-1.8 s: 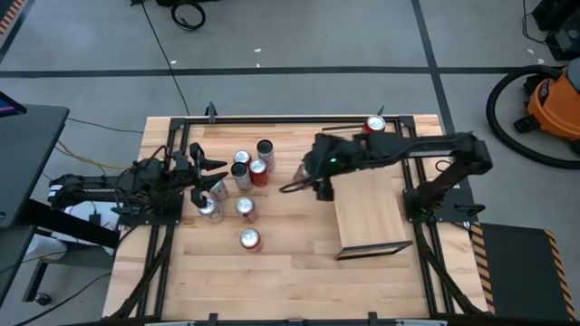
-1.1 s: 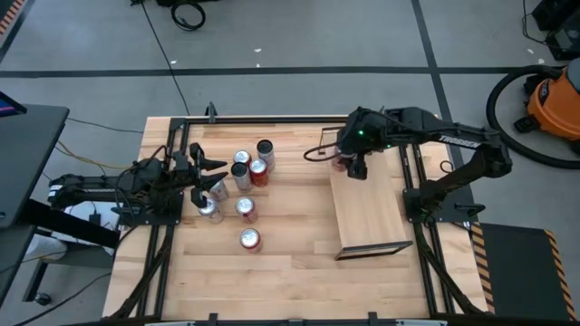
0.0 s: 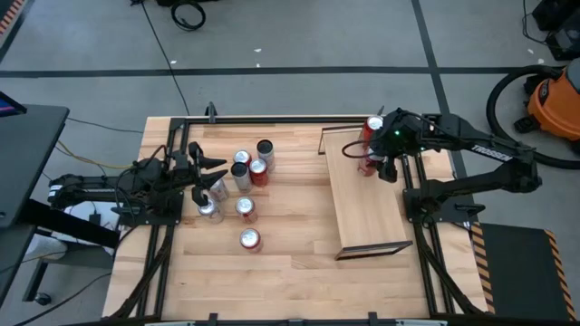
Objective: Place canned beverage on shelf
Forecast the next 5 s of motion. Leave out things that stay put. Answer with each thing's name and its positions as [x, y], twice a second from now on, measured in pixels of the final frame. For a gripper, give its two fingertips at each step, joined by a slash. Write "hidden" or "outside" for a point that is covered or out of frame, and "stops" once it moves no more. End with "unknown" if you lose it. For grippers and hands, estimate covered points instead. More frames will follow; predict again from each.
robot's right gripper: [366, 166]/[369, 146] [370, 162]/[373, 143] [368, 162]/[373, 141] [368, 156]/[374, 133] [365, 159]/[370, 135] [367, 163]/[372, 139] [369, 158]/[373, 139] [371, 155]/[374, 138] [367, 154]/[370, 138] [331, 171]/[332, 154] [292, 192]/[293, 176]

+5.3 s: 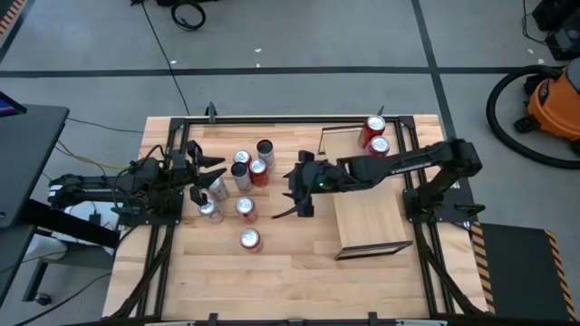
robot's left gripper: [226, 160]/[227, 169] [230, 162]/[232, 170] [238, 165]/[239, 173] [238, 171]/[239, 179] [238, 169]/[239, 177] [238, 169]/[239, 177] [236, 161]/[238, 168] [242, 162]/[245, 167] [244, 150]/[248, 153] [247, 148]/[251, 151] [245, 138]/[250, 144]
robot's right gripper: [283, 193]/[283, 177] [272, 211]/[271, 191] [258, 244]/[255, 222] [245, 255]/[239, 229] [245, 252]/[240, 226] [245, 253]/[240, 227] [253, 236]/[246, 209] [282, 227]/[273, 203] [298, 223]/[287, 201] [302, 201]/[294, 179] [292, 202]/[286, 178]

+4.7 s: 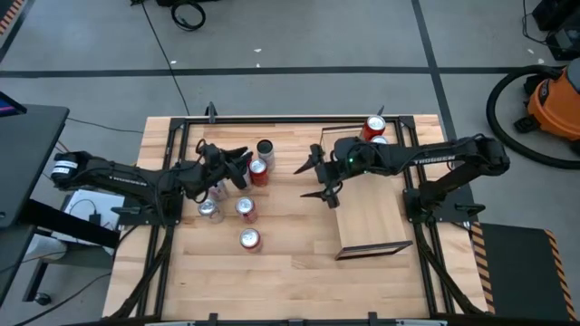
orange-red soda can: [251, 240] [251, 240] [251, 240] [251, 240] [251, 240] [251, 240] [253, 237] [255, 234] [259, 229] [267, 221] [290, 208]
robot's left gripper: [249, 148]/[253, 152] [245, 139]/[250, 145] [246, 157]/[249, 165] [248, 177]/[249, 186] [240, 184]/[242, 192] [241, 182]/[242, 191] [241, 182]/[242, 191] [241, 183]/[243, 192] [241, 184]/[243, 192] stops
robot's right gripper: [300, 196]/[294, 174] [283, 221]/[278, 198] [263, 244]/[259, 221] [250, 253]/[246, 226] [247, 249]/[244, 223] [250, 253]/[245, 229] [251, 249]/[246, 229] [253, 244]/[248, 225] [257, 237]/[253, 217] [268, 230]/[263, 210] [290, 219]/[286, 197]

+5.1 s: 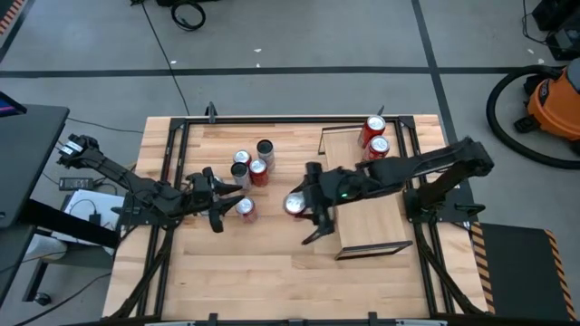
orange-red soda can: [295, 205] [330, 192] [359, 185] [372, 184] [378, 181] [382, 178] stops
robot's left gripper: [243, 188]/[245, 196] [244, 189]/[245, 197] [244, 189]/[245, 197] [254, 193]/[255, 202] [259, 214]/[260, 222] [259, 215]/[259, 223] [259, 215]/[259, 223] [259, 215]/[259, 223] [259, 215]/[259, 223] [261, 222]/[261, 230] [257, 200]/[261, 213]
robot's right gripper: [296, 215]/[293, 193] [331, 198]/[331, 176] [361, 188]/[363, 168] [374, 186]/[375, 167] [378, 184]/[380, 165] [381, 181]/[384, 162] [382, 180]/[385, 161] [380, 181]/[384, 160] [379, 179]/[383, 157] [375, 175]/[379, 151] [370, 167]/[373, 141]

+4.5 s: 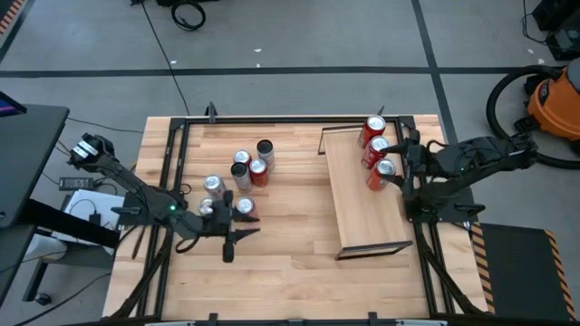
robot's left gripper: [261, 222]/[261, 230] [257, 200]/[261, 213] [246, 177]/[251, 189] [242, 163]/[248, 177] [240, 164]/[245, 179] [240, 162]/[245, 177] [240, 158]/[247, 176] [237, 162]/[246, 180] [239, 168]/[246, 184] [238, 175]/[243, 187] [242, 170]/[247, 184]
robot's right gripper: [375, 175]/[379, 151] [370, 167]/[373, 141] [350, 181]/[353, 154] [344, 189]/[347, 162] [341, 190]/[345, 164] [341, 191]/[344, 166] [341, 193]/[344, 167] [341, 197]/[343, 171] stops

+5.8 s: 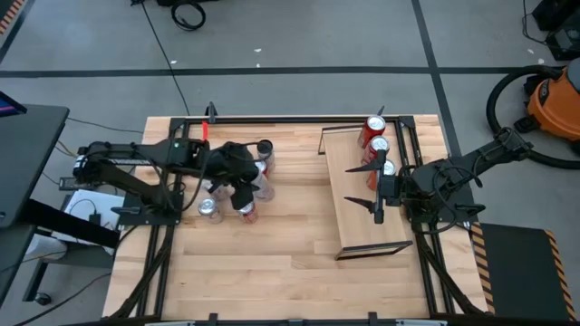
silver can with black top: [261, 187] [292, 195] [320, 191] [335, 192] [347, 195] [350, 200] [349, 200] [344, 199] [343, 201] [349, 201] [354, 200]
robot's left gripper: [254, 173]/[259, 187] [288, 179]/[291, 195] [315, 174]/[319, 191] [329, 174]/[332, 192] [344, 183]/[346, 200] [346, 188]/[347, 205] [344, 186]/[346, 202] [342, 185]/[341, 202] [341, 190]/[340, 207] [343, 190]/[342, 208] [345, 192]/[343, 217]
robot's right gripper: [344, 197]/[345, 171] [346, 198]/[347, 172] [359, 210]/[359, 182] [360, 205]/[362, 178] [367, 209]/[367, 183] [374, 214]/[372, 188] [373, 213]/[372, 187] [363, 218]/[365, 193] [349, 214]/[353, 190] [341, 214]/[344, 193] [343, 214]/[345, 196]

